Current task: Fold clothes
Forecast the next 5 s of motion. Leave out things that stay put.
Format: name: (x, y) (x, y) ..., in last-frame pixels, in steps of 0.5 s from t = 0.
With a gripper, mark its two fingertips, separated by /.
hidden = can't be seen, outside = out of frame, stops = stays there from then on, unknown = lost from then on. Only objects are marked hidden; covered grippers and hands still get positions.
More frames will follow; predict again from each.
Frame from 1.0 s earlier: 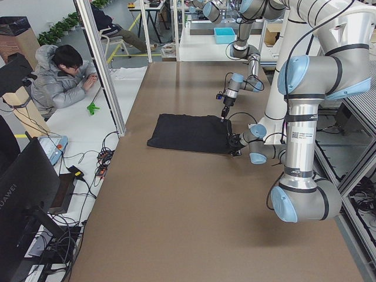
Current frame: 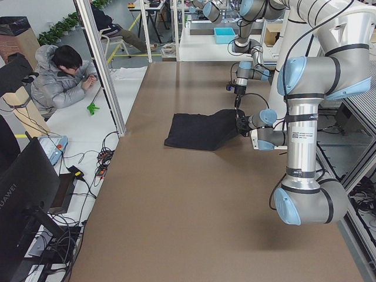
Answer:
black cloth: (203, 130) (199, 130) (196, 131) (193, 131) stops
left gripper: (238, 130)/(239, 132) (225, 131)/(226, 132) (211, 132)/(213, 133) (198, 133)/(199, 134) (195, 133)/(196, 135) (192, 134)/(193, 135) (190, 135)/(191, 136) (181, 138)/(183, 140) (171, 141)/(174, 144) (168, 144)/(171, 147) (167, 146)/(171, 150)
right gripper: (236, 110)/(237, 111) (226, 111)/(228, 112) (217, 112)/(218, 112) (207, 112)/(208, 113) (203, 113)/(204, 113) (199, 113)/(200, 114) (195, 114)/(196, 114) (197, 116)/(199, 117) (201, 119)/(203, 121) (203, 124)/(205, 125) (203, 129)/(206, 130)

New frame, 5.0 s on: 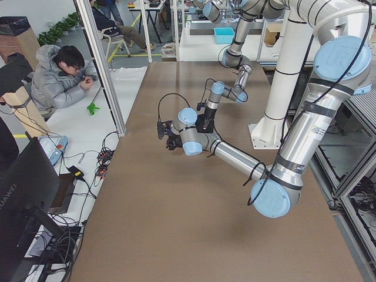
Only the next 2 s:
left gripper: (167, 146)/(171, 150) (166, 149)/(170, 153) (164, 151)/(168, 155) (159, 153)/(163, 156) (154, 154)/(159, 157)
right gripper: (203, 129)/(206, 130) (188, 124)/(190, 125) (176, 117)/(178, 119) (170, 106)/(172, 108) (165, 98)/(167, 99)

